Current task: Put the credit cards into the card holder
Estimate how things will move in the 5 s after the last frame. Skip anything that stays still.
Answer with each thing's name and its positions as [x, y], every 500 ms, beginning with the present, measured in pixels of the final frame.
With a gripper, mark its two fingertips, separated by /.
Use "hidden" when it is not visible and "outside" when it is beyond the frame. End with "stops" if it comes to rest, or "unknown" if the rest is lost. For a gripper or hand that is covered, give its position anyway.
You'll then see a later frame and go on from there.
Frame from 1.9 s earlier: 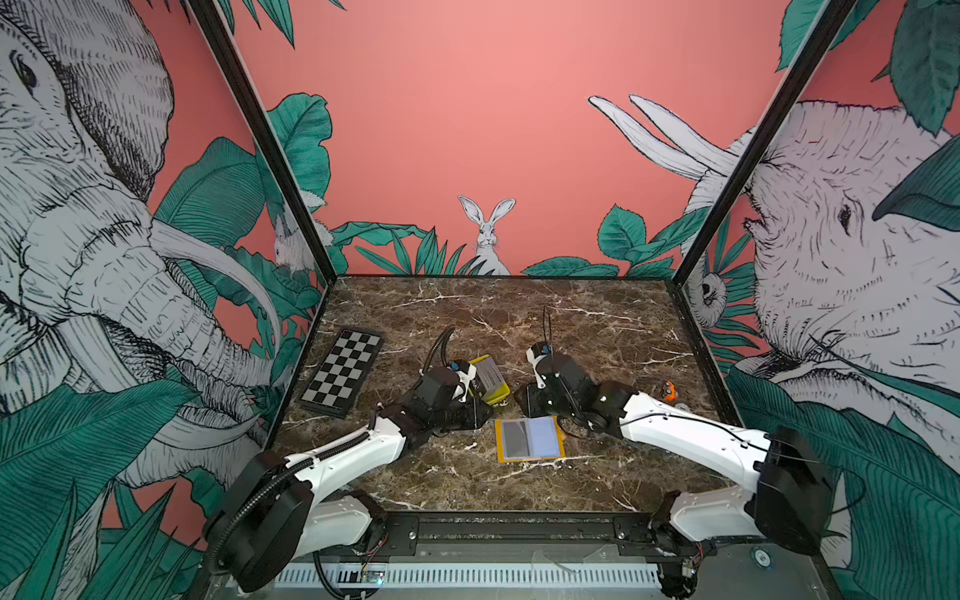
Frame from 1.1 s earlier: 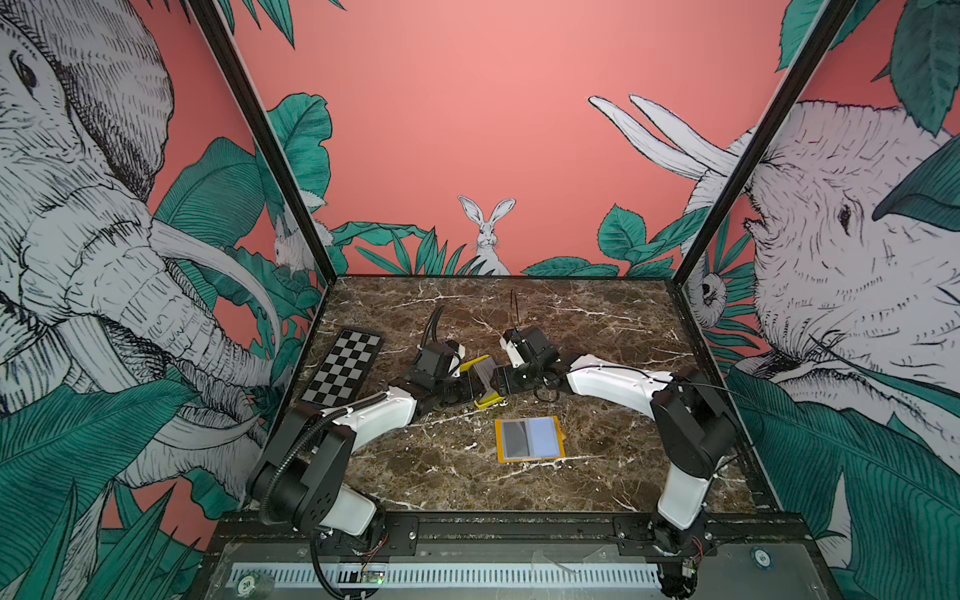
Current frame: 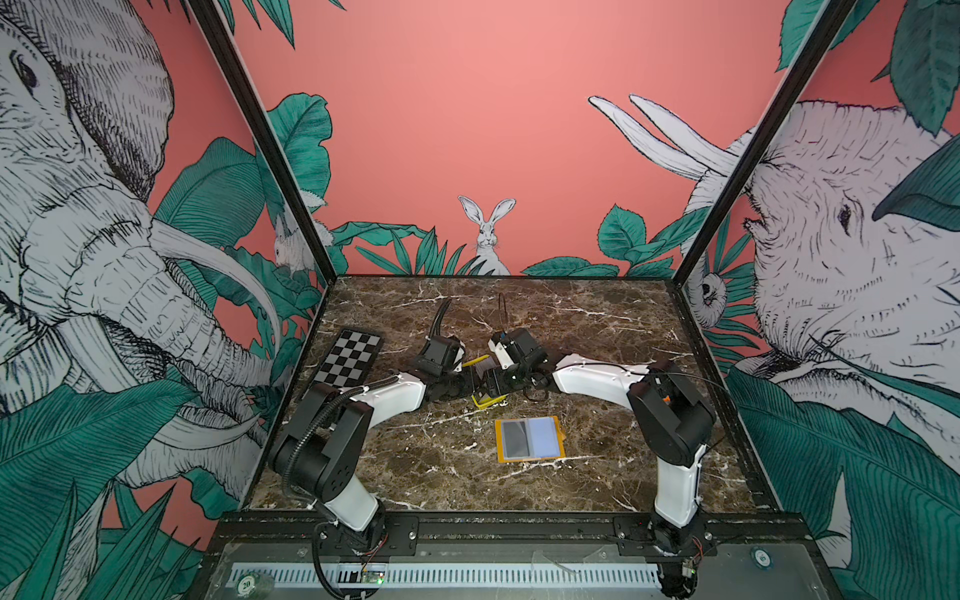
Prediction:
robot's right gripper: [478, 384]/[498, 380] [484, 380]/[503, 377] [488, 379]/[508, 376] [492, 380]/[501, 379] [485, 391]/[490, 391] [482, 390]/[485, 390] [483, 392]/[485, 392] [478, 391]/[479, 391] [482, 392]/[487, 391] [484, 393]/[485, 392] [479, 395]/[480, 395]

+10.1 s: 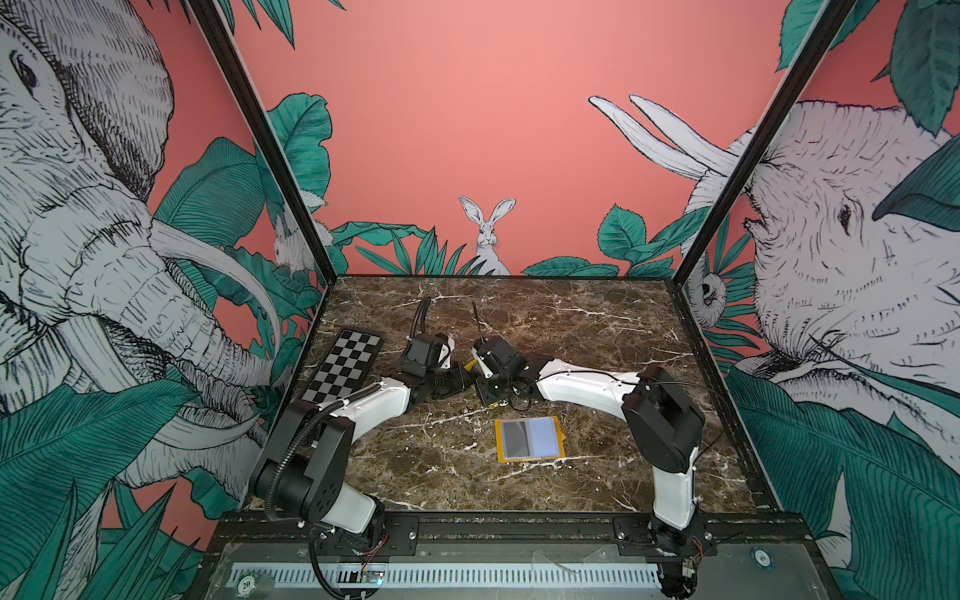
black credit card: hidden [486, 376] [498, 374] [541, 367] [548, 373] [541, 367] [539, 366] [535, 377] [530, 389] [524, 408] [519, 428]
robot's left gripper: [470, 380]/[474, 379] [468, 383]/[471, 382] [481, 385]/[484, 384] [502, 382]/[506, 379] [518, 375]/[520, 371] [528, 371]/[529, 367] [534, 369]/[534, 367] [534, 367]/[534, 367] [529, 376]/[529, 376] [517, 410]/[517, 410] [514, 424]/[514, 424]
robot's right gripper: [475, 391]/[478, 389] [478, 387]/[478, 387] [509, 372]/[509, 372] [551, 373]/[551, 373] [559, 380]/[559, 380] [554, 375]/[554, 376] [552, 374]/[552, 374] [551, 375]/[553, 378] [554, 392]/[561, 392] [563, 420]/[570, 420] [561, 442]/[568, 442]

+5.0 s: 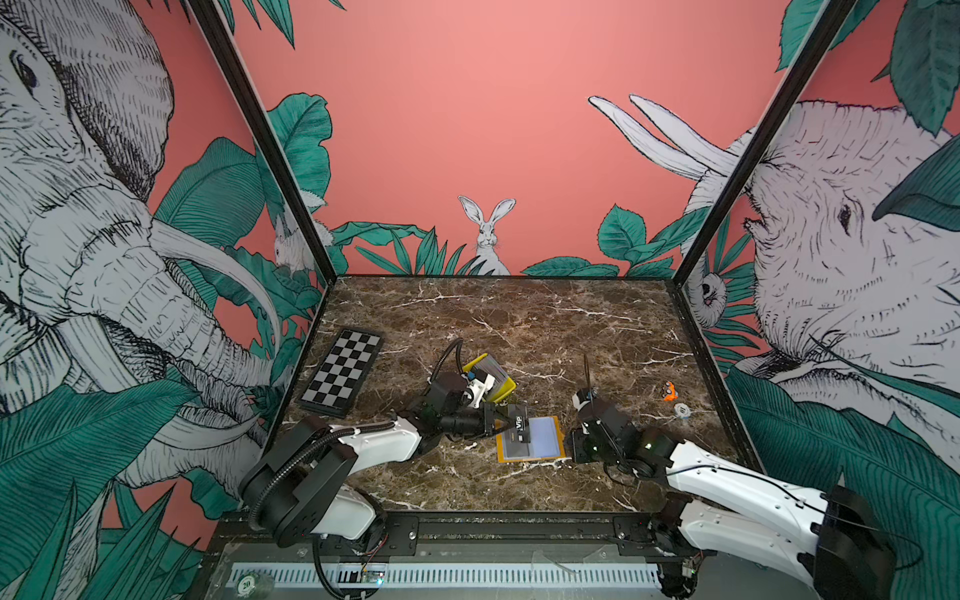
robot's left gripper: [514, 424]/[514, 424] [512, 428]/[512, 428] [513, 429]/[513, 429] [514, 433]/[514, 433] [518, 433]/[518, 433] [521, 434]/[521, 434] [519, 437]/[522, 435] [513, 439]/[517, 437] [517, 441]/[520, 440] [521, 440]/[523, 439] [530, 435]/[532, 435]

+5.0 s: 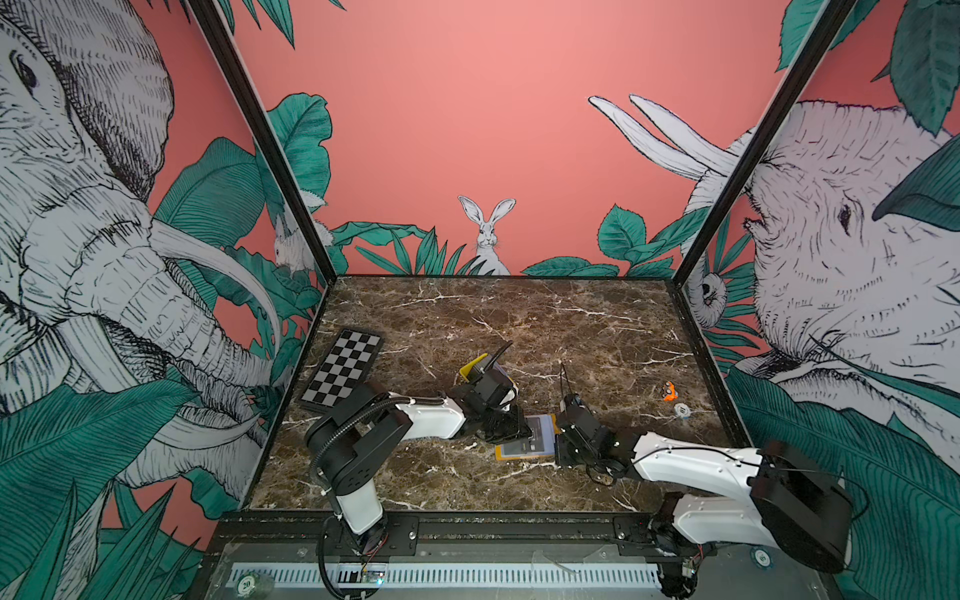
black credit card: [526, 435] [526, 435] [527, 435] [531, 433] [536, 434] [541, 436] stops
robot's left gripper: [529, 436]/[531, 435] [528, 437]/[530, 436] [520, 439]/[524, 438] [525, 438]/[528, 438] [526, 439]/[528, 439] [523, 434]/[527, 434] [506, 432]/[512, 432] [493, 444]/[501, 444] stops

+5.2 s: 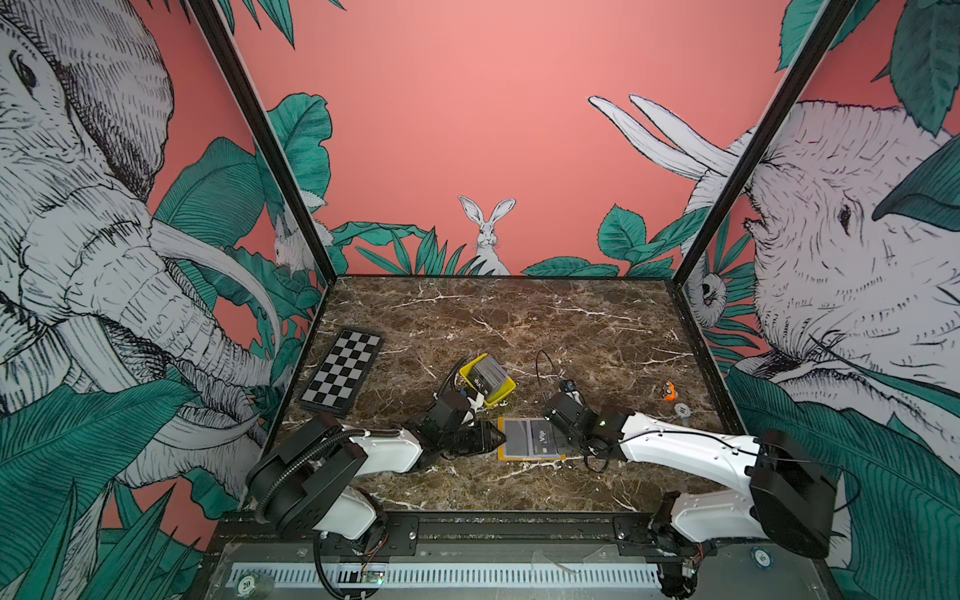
orange card holder: [531, 438] [534, 438] [540, 435] [547, 433] [552, 432] stops
robot's left gripper: [495, 442]/[505, 440] [502, 441]/[512, 438] [514, 430]/[524, 428] [535, 426]/[545, 424] [546, 434]/[554, 433] [548, 438]/[554, 437] [544, 440]/[549, 440] [544, 440]/[546, 440] [545, 441]/[547, 442] [545, 443]/[548, 443] [536, 449]/[542, 449]

